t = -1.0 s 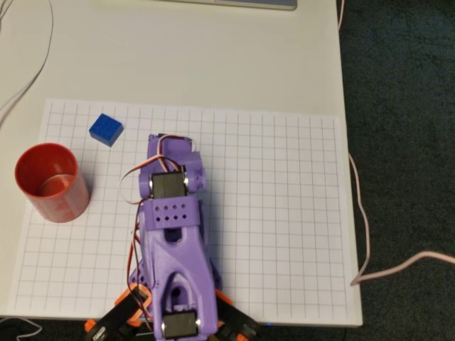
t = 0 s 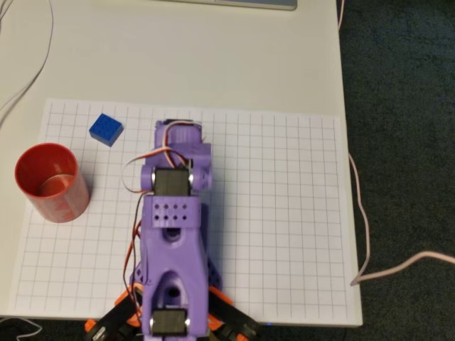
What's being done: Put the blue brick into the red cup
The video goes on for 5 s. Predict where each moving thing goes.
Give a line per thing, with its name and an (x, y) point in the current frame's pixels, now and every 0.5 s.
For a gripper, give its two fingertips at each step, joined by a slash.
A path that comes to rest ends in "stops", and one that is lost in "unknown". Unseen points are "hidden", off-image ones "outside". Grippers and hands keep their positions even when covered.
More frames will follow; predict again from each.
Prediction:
blue brick: (106, 130) (106, 130) (106, 130) (106, 130) (107, 129) (108, 131) (110, 133) (113, 135) (116, 122) (74, 90) (23, 152)
purple robot gripper: (178, 137)/(178, 132) (163, 104)/(162, 98) (129, 91)/(125, 78) (104, 113)/(94, 91) (111, 131)/(97, 104) (114, 137)/(101, 112) (116, 140)/(105, 118) (118, 143)/(109, 124) (122, 132)/(113, 113) (82, 100)/(71, 82) (35, 157)/(16, 144)

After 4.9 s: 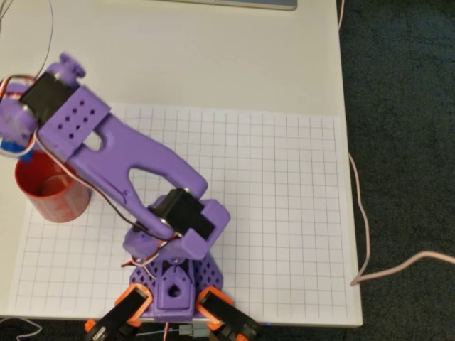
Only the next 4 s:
blue brick: (19, 146) (39, 180) (42, 173) (49, 180) (57, 188) (60, 190) stops
purple robot gripper: (31, 151)/(12, 137) (52, 180)/(31, 169) (55, 176)/(31, 161) (91, 125)/(76, 112) (127, 73)/(121, 62) (162, 63)/(162, 56) (177, 94)/(177, 91) (171, 136)/(171, 131) (171, 136)/(171, 131)

